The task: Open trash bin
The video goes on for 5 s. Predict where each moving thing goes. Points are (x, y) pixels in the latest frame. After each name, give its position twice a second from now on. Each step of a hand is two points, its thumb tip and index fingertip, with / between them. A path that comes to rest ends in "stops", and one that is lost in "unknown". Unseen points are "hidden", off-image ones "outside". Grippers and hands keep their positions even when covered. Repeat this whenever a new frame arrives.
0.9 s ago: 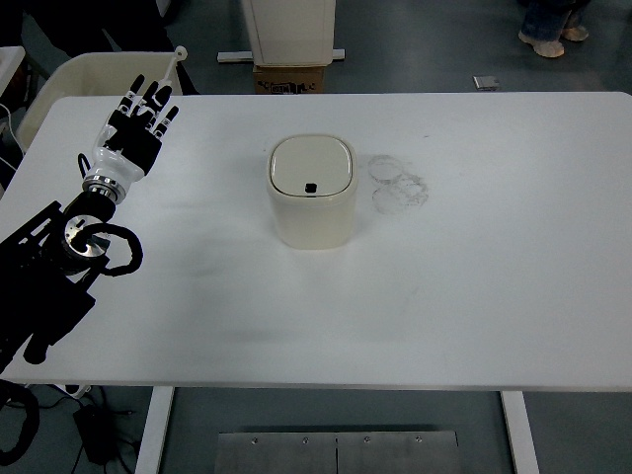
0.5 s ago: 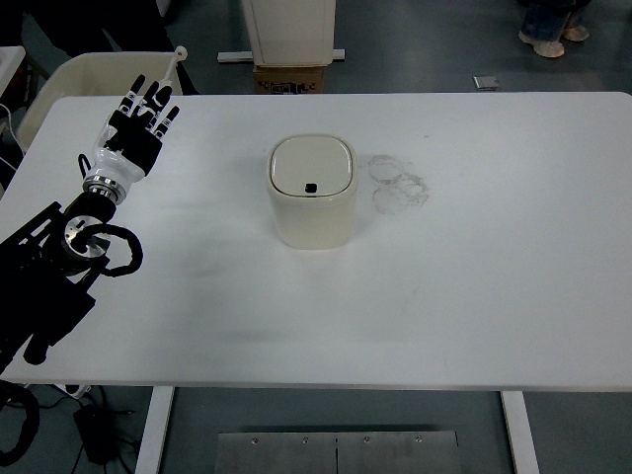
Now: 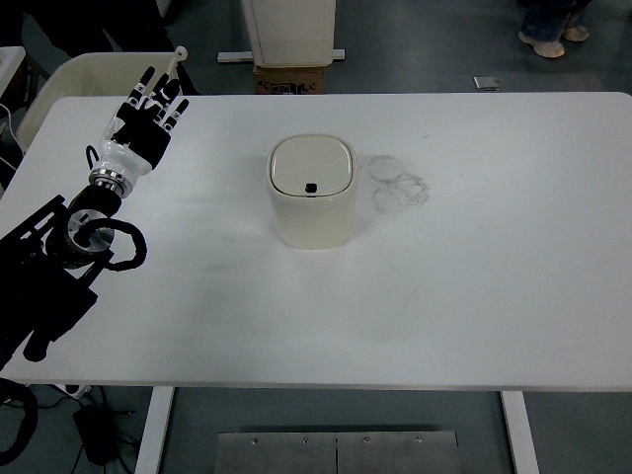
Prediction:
cream trash bin with hinged lid: (312, 192) (312, 192) (312, 192) (312, 192) (312, 192) (312, 192) (312, 192) (312, 192) (312, 190) (313, 185) (312, 176)
left robot hand: (178, 81)/(152, 67) (190, 54)/(164, 34) (220, 45)/(198, 5) (260, 67)/(260, 5) (288, 129)/(316, 34) (281, 189)/(333, 99) (278, 231)/(341, 155) (275, 249)/(341, 178) (278, 246)/(344, 174) (287, 197)/(343, 121) (285, 114)/(304, 43)

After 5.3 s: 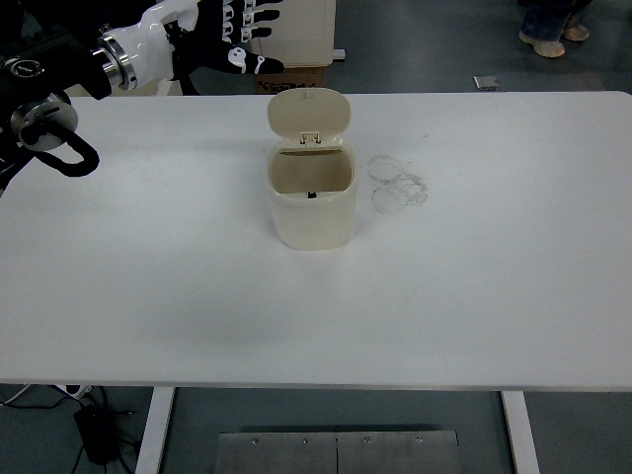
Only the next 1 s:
left robot hand: (283, 68)/(282, 0) (255, 56)/(244, 6) (208, 53)/(184, 17)

